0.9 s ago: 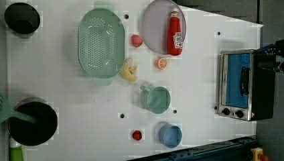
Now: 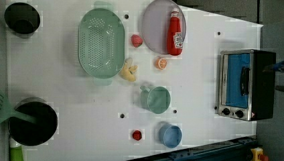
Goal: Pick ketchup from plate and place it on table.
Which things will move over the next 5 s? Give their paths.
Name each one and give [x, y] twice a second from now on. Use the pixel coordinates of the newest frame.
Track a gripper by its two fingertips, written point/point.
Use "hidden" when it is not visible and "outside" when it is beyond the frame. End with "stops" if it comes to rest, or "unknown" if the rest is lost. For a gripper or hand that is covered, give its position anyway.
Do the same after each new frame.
red ketchup bottle: [175, 34] [175, 34] [175, 34] [175, 34] [175, 34] [176, 35] [178, 35] [181, 34] [185, 34] [236, 27] [241, 58]
black robot gripper: [263, 71]/[275, 88] [233, 65]/[247, 78] [207, 58]/[222, 68] [187, 52]/[202, 58] [179, 42]/[194, 46] [169, 44]/[182, 47] [163, 45]/[174, 47] [168, 45]/[180, 46] [173, 45]/[185, 46] [219, 39]/[235, 40] [224, 68]/[240, 71]

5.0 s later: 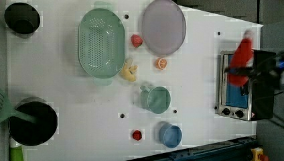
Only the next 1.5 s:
red ketchup bottle: [241, 61] [223, 67] [204, 73] [186, 79]
black robot gripper: [224, 70]/[240, 73] [212, 75]/[227, 80] [200, 80]/[215, 86] [189, 85]/[202, 92]

